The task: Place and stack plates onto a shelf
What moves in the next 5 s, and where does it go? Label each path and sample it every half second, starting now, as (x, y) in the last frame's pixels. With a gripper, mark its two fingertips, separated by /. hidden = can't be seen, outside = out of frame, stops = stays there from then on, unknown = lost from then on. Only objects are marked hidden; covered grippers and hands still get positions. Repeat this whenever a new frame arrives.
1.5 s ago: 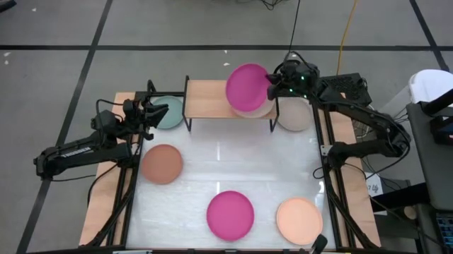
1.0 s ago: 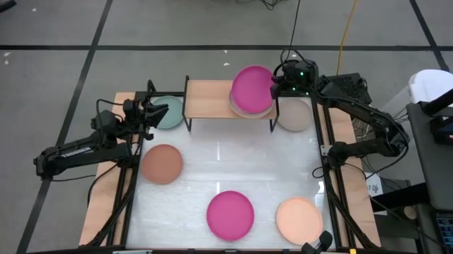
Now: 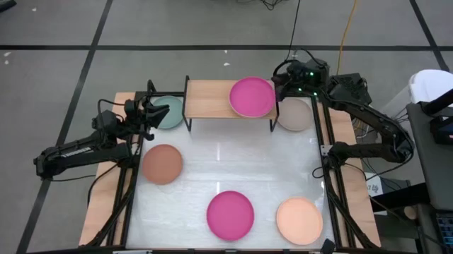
robot's left gripper: (170, 106)/(170, 109) (182, 116)/(182, 119) (198, 139)/(197, 142) (211, 163)/(211, 167) (220, 177)/(220, 181) (223, 188)/(223, 192) (223, 188)/(223, 192) (222, 189)/(222, 193) (222, 194)/(222, 198) (222, 192)/(222, 195) (222, 190)/(222, 194)
robot's right gripper: (271, 78)/(274, 76) (268, 96)/(269, 92) (267, 117)/(267, 113) (267, 129)/(267, 125) (268, 133)/(267, 129) stops

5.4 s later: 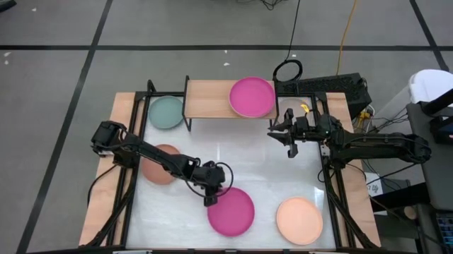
magenta plate: (231, 212) (232, 210) (231, 208) (227, 206) (227, 188) (232, 148) (238, 109) (246, 94) (252, 91) (252, 96) (251, 96)
robot's left gripper: (222, 187)/(222, 191) (221, 188)/(222, 192) (220, 188)/(220, 192) (221, 188)/(221, 188) (225, 166)/(225, 166) (224, 129)/(224, 129) (222, 91)/(223, 91) (234, 75)/(234, 75) (232, 76)/(234, 77) (232, 70)/(236, 74) (239, 72)/(244, 77)
robot's right gripper: (268, 133)/(267, 129) (268, 133)/(267, 129) (268, 133)/(267, 129) (268, 133)/(268, 128) (270, 131)/(270, 127) (277, 138)/(275, 133) (278, 138)/(277, 133) (278, 138)/(277, 133) (278, 138)/(277, 133) (279, 138)/(277, 133) (274, 137)/(274, 132)

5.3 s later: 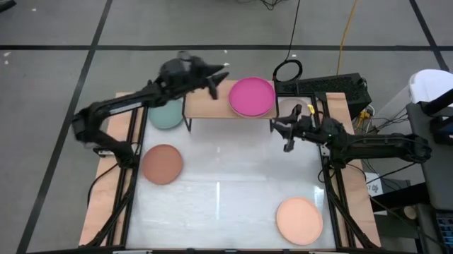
robot's left gripper: (225, 68)/(229, 74) (196, 89)/(200, 96) (196, 95)/(200, 102) (193, 98)/(196, 105) (185, 119)/(189, 125) (180, 125)/(184, 131) (181, 123)/(185, 129) (183, 121)/(187, 127) (183, 121)/(187, 127) (186, 122)/(190, 128) (187, 125)/(191, 131)
robot's right gripper: (271, 122)/(272, 118) (263, 102)/(264, 100) (260, 100)/(261, 98) (267, 99)/(268, 97) (272, 111)/(273, 108) (270, 115)/(271, 113) (272, 126)/(272, 123) (277, 124)/(277, 122) (282, 131)/(282, 129) (287, 132)/(287, 129) (287, 142)/(288, 138)

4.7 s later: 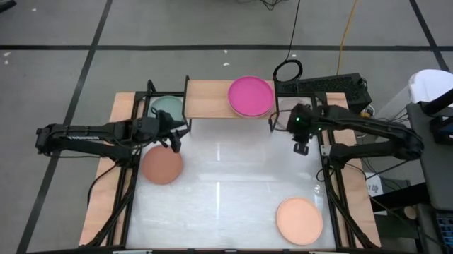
beige plate: (294, 114) (294, 114) (294, 114) (294, 114) (294, 114) (297, 106) (294, 84) (270, 59) (225, 66) (205, 85) (205, 92)
robot's left gripper: (186, 123)/(190, 129) (187, 125)/(191, 132) (187, 125)/(190, 132) (187, 125)/(190, 132) (187, 125)/(190, 132) (189, 127)/(193, 133) (192, 125)/(196, 131) (195, 122)/(199, 129) (177, 115)/(181, 122) (171, 114)/(175, 120) (171, 114)/(176, 120)
robot's right gripper: (293, 139)/(294, 137) (288, 136)/(290, 129) (289, 130)/(292, 123) (290, 129)/(294, 122) (292, 130)/(293, 128) (291, 125)/(291, 125) (289, 101)/(289, 101) (264, 80)/(264, 80) (221, 90)/(221, 90) (208, 109)/(208, 109) (209, 112)/(209, 112)

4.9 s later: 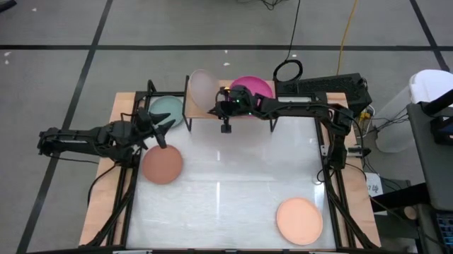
robot's left gripper: (171, 114)/(176, 120) (171, 114)/(176, 120) (171, 114)/(176, 120) (173, 118)/(177, 125) (176, 134)/(179, 140) (164, 127)/(169, 133) (171, 126)/(176, 131) (163, 127)/(169, 132) (169, 128)/(174, 133) (167, 123)/(173, 128) (167, 124)/(173, 129)
robot's right gripper: (209, 112)/(209, 112) (212, 111)/(212, 110) (210, 110)/(210, 106) (222, 125)/(222, 118) (253, 158)/(252, 152) (260, 161)/(259, 154) (260, 161)/(259, 154) (260, 161)/(259, 154) (260, 161)/(259, 154) stops

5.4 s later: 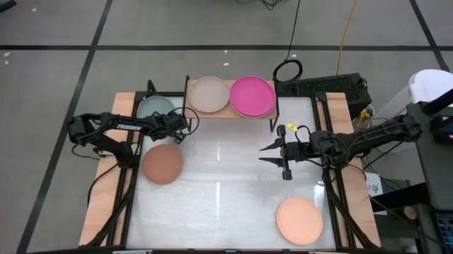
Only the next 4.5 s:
teal plate: (156, 113) (153, 102) (178, 84) (200, 85) (209, 91) stops
robot's left gripper: (171, 126)/(172, 126) (171, 116)/(171, 116) (185, 100)/(185, 100) (210, 108)/(210, 108) (210, 108)/(210, 109) (210, 107)/(210, 110) (206, 97)/(207, 102) (199, 132)/(199, 136) (197, 138)/(197, 142) (198, 140)/(198, 144)
robot's right gripper: (259, 158)/(259, 151) (259, 158)/(259, 151) (259, 157)/(259, 151) (259, 157)/(259, 151) (259, 158)/(259, 151) (259, 158)/(259, 151) (259, 159)/(258, 152) (260, 160)/(259, 153) (271, 196)/(269, 191) (287, 204)/(286, 199)

